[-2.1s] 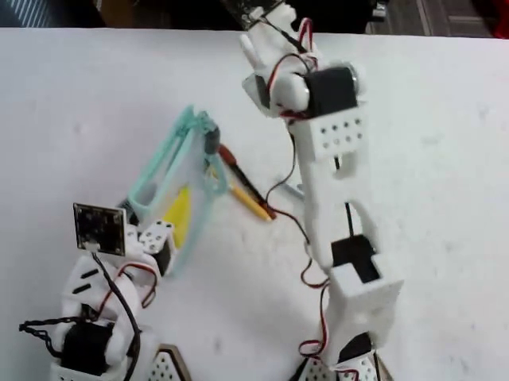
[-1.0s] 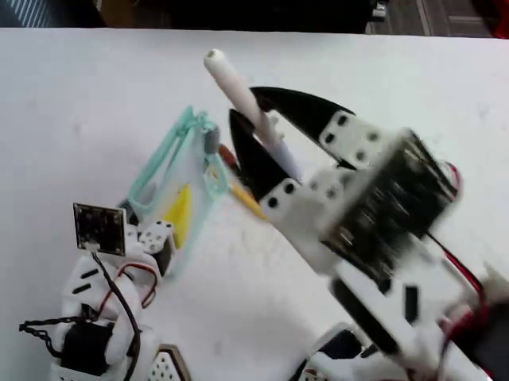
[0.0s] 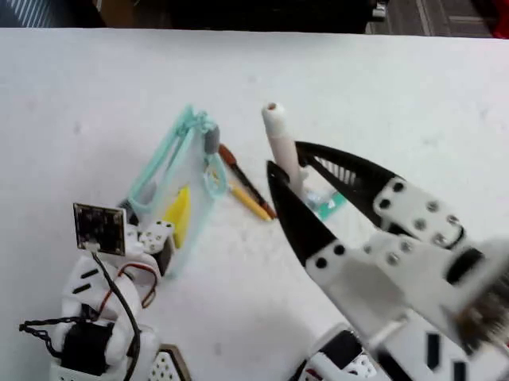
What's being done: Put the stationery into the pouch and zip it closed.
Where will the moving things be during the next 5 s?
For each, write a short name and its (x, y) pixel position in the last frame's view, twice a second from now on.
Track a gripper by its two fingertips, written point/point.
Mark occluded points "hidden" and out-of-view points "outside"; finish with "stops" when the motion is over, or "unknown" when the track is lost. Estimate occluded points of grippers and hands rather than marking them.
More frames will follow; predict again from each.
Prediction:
mesh pouch with teal zipper: (178, 189) (178, 189) (178, 189) (178, 189) (178, 190) (178, 190) (177, 189) (169, 187) (156, 187) (144, 188) (142, 187)
pale pink pen: (287, 157) (248, 120) (185, 99) (129, 127) (141, 154) (158, 174) (165, 188) (162, 196) (155, 202) (149, 205) (147, 205)
left gripper: (175, 181)/(187, 187) (175, 181)/(187, 187) (175, 181)/(187, 187) (175, 181)/(187, 187) (175, 183)/(187, 188) (175, 183)/(188, 187) (173, 182)/(185, 187) (163, 179)/(173, 183) (146, 176)/(156, 179) (131, 174)/(141, 176) (127, 171)/(137, 173)
right gripper: (268, 160)/(295, 142) (229, 118)/(254, 102) (167, 96)/(187, 80) (109, 122)/(127, 104) (121, 146)/(137, 128) (132, 144)/(156, 113) (188, 123)/(216, 94) (288, 105)/(320, 90) (265, 121)/(295, 106) (238, 141)/(267, 128) (224, 164)/(249, 150)

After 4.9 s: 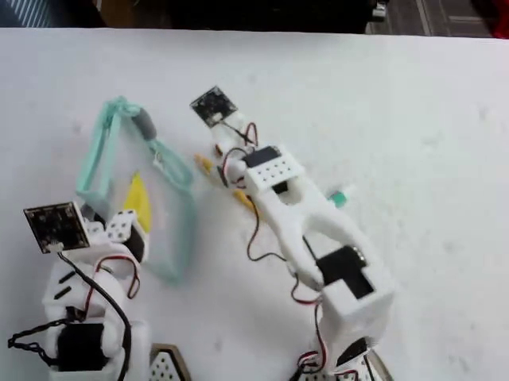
mesh pouch with teal zipper: (142, 187) (142, 187) (148, 188) (159, 188) (163, 189) (166, 189) (167, 189) (167, 189) (169, 189) (177, 191) (181, 192)
pale pink pen: (147, 205) (147, 205) (151, 205) (160, 205) (163, 205) (166, 205) (167, 205) (167, 205) (169, 205) (173, 206) hidden
black pen with red cap: (246, 181) (246, 181) (247, 185) (253, 172) (258, 151) (272, 125) (262, 132) (246, 148) (227, 159) (202, 157) (178, 138)
left gripper: (127, 171)/(137, 173) (127, 171)/(136, 173) (138, 170)/(148, 172) (159, 174)/(170, 178) (167, 177)/(179, 181) (173, 178)/(185, 183) (174, 179)/(186, 183) (174, 179)/(186, 183) (177, 179)/(188, 184) (185, 183)/(196, 189) (190, 187)/(200, 193)
right gripper: (224, 162)/(249, 148) (227, 171)/(250, 158) (235, 172)/(243, 166) (239, 157)/(247, 151) (243, 135)/(253, 129) (254, 107)/(266, 101) (244, 116)/(257, 108) (227, 135)/(241, 124) (208, 149)/(223, 137) (183, 150)/(199, 135) (160, 129)/(178, 114)

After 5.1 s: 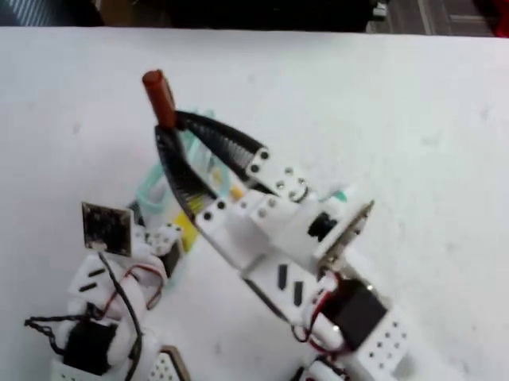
mesh pouch with teal zipper: (181, 192) (181, 192) (181, 194) (181, 194) (175, 190) (151, 190) stops
black pen with red cap: (174, 134) (146, 121) (155, 148) (177, 184) (169, 195) (159, 210) stops
yellow pen: (232, 188) hidden hidden (232, 188) (232, 188) (232, 188) (232, 188) (232, 188) (232, 188) (228, 189) (239, 179)
left gripper: (190, 187)/(200, 193) (190, 187)/(200, 193) (190, 187)/(200, 193) (192, 186)/(203, 192) (177, 185)/(188, 190) (134, 180)/(142, 182) stops
right gripper: (157, 125)/(175, 111) (125, 109)/(142, 96) (135, 137)/(150, 125) (146, 145)/(181, 110) (169, 116)/(207, 83) (246, 102)/(285, 89) (222, 161)/(252, 144) (220, 182)/(247, 164) (213, 183)/(235, 168) (218, 179)/(227, 174) (228, 167)/(237, 162)

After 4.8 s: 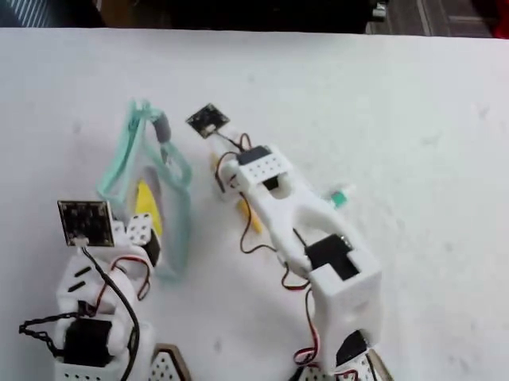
mesh pouch with teal zipper: (151, 190) (151, 190) (164, 188) (178, 190) (191, 195) (202, 199) (205, 199) (203, 199) (194, 197) (191, 194) (190, 193)
black pen with red cap: (159, 210) (159, 210) (172, 208) (181, 208) hidden hidden hidden hidden hidden hidden hidden
yellow pen: (235, 191) (245, 161) (249, 124) (237, 121) (191, 112) (158, 111) (178, 140) (183, 151) (179, 169) (199, 150) (201, 168)
left gripper: (134, 179)/(142, 180) (134, 179)/(142, 180) (157, 179)/(165, 181) (183, 179)/(194, 185) (195, 190)/(206, 196) (205, 198)/(215, 205) (204, 198)/(214, 206) (204, 197)/(213, 204) (199, 189)/(209, 195) stops
right gripper: (223, 179)/(231, 173) (235, 151)/(246, 146) (238, 124)/(253, 117) (224, 125)/(241, 117) (176, 117)/(194, 104) (142, 115)/(160, 99) (160, 137)/(179, 122) (166, 146)/(183, 131) (165, 166)/(186, 142) (173, 156)/(222, 122) (169, 154)/(216, 114)

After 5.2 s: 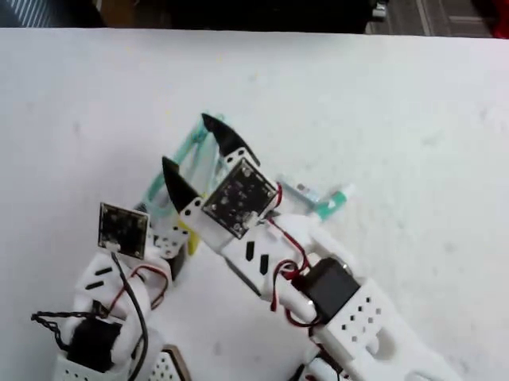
mesh pouch with teal zipper: (190, 193) (190, 193) (193, 190) (196, 187) (198, 186) (198, 189) (199, 189) (195, 187) stops
yellow pen: (195, 187) (193, 193) (196, 195) (198, 197) (199, 199) (199, 202) (201, 203) (197, 202) stops
left gripper: (196, 187)/(206, 193) (196, 187)/(206, 193) (193, 184)/(203, 189) (191, 180)/(200, 184) (189, 178)/(198, 182) (190, 182)/(199, 186) (198, 186)/(208, 191) (193, 186)/(203, 191) stops
right gripper: (164, 156)/(202, 113) (226, 130)/(282, 85) (255, 156)/(305, 122) (284, 182)/(328, 158) (306, 202)/(345, 187) (302, 198)/(337, 186) (301, 198)/(335, 185) (293, 196)/(322, 182) (290, 198)/(314, 184) (288, 200)/(307, 187) (289, 198)/(304, 188)

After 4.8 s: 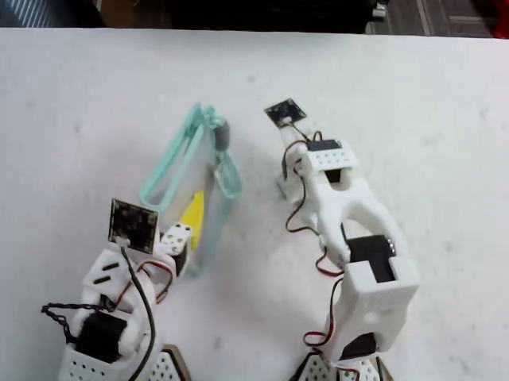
mesh pouch with teal zipper: (192, 187) (192, 187) (192, 187) (192, 187) (192, 187) (195, 187) (200, 189) (220, 196) stops
yellow pen: (196, 202) (196, 202) (196, 202) (196, 202) (196, 202) (198, 202) (202, 203) (217, 211) hidden hidden hidden
light blue lead case: (296, 194) (297, 192) (297, 192) (298, 185) (307, 161) (319, 145) (324, 152) (270, 153) (218, 153) (194, 154) (190, 154)
left gripper: (192, 186)/(201, 190) (192, 186)/(201, 190) (192, 186)/(201, 190) (192, 186)/(201, 190) (192, 186)/(201, 190) (194, 187)/(204, 191) (200, 189)/(210, 194) (222, 203)/(230, 210) (224, 206)/(233, 214) (221, 206)/(230, 214) (219, 205)/(228, 213)
right gripper: (289, 199)/(305, 188) (289, 197)/(304, 187) (289, 197)/(304, 187) (291, 190)/(306, 181) (300, 167)/(316, 159) (309, 149)/(328, 141) (309, 151)/(332, 143) (253, 151)/(276, 138) (205, 155)/(224, 140) (184, 158)/(200, 143) (179, 157)/(196, 143)

